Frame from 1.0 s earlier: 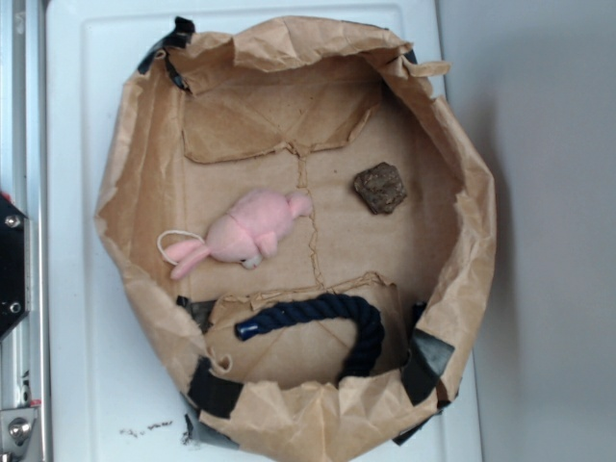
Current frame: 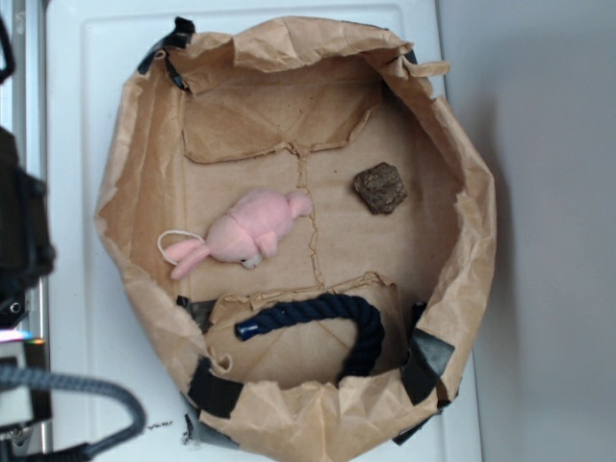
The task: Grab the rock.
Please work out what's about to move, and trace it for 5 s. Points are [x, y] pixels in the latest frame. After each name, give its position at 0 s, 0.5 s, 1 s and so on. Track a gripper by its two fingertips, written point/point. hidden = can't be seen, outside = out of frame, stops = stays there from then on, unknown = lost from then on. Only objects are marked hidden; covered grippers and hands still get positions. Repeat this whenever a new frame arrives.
robot's right gripper: [32, 231]/[44, 389] [141, 226]/[153, 374] [198, 228]/[217, 378] [203, 227]/[223, 377] [333, 269]/[342, 392] [377, 250]/[381, 358] [393, 212]/[398, 312] [393, 212]/[398, 313] [388, 203]/[391, 298] [393, 206]/[399, 291] [414, 229]/[422, 302]

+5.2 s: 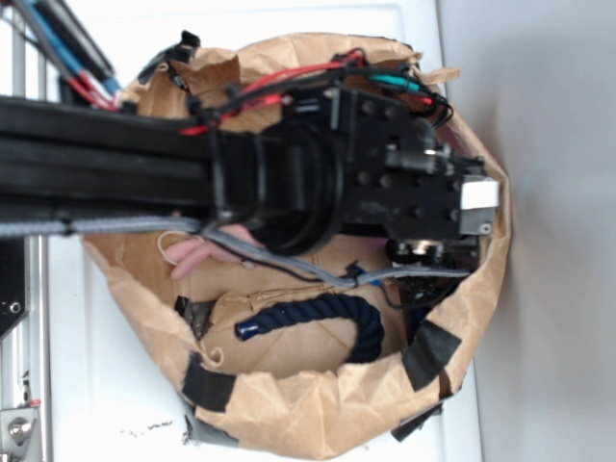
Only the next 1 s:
robot's right gripper: [413, 237]/[420, 303] [399, 239]/[404, 307] [377, 188]/[380, 263]

